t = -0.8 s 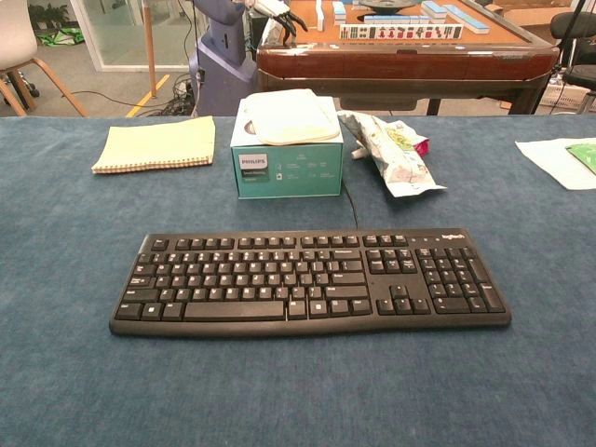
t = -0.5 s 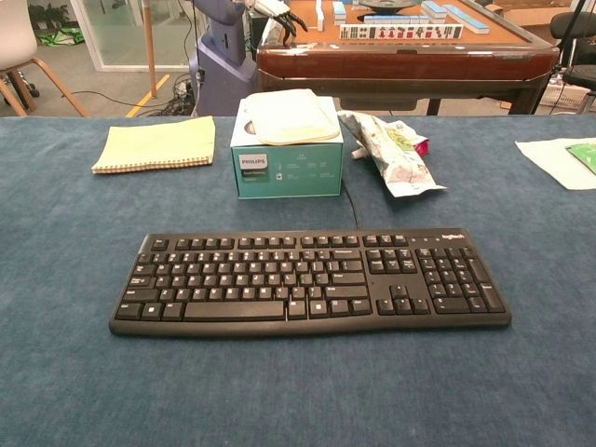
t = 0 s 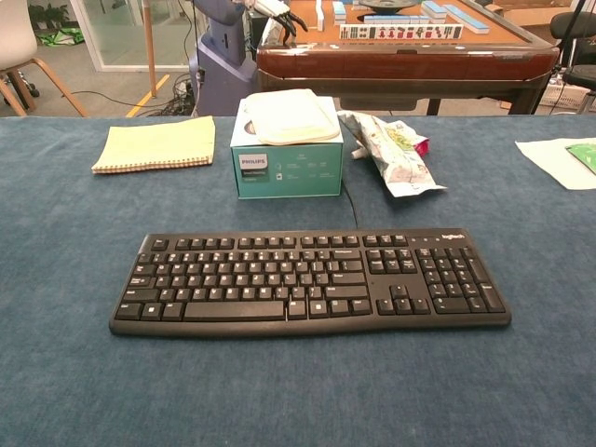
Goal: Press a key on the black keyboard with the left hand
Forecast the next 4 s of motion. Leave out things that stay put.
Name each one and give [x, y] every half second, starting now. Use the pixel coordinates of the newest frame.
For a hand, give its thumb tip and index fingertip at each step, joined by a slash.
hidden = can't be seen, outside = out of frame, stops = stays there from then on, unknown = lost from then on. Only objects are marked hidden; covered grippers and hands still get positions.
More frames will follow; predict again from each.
left robot hand: outside outside [92, 257]/[166, 258] [115, 283]/[184, 281] [119, 295]/[186, 292] [120, 286]/[187, 282] [91, 231]/[150, 209] [34, 159]/[78, 101] outside

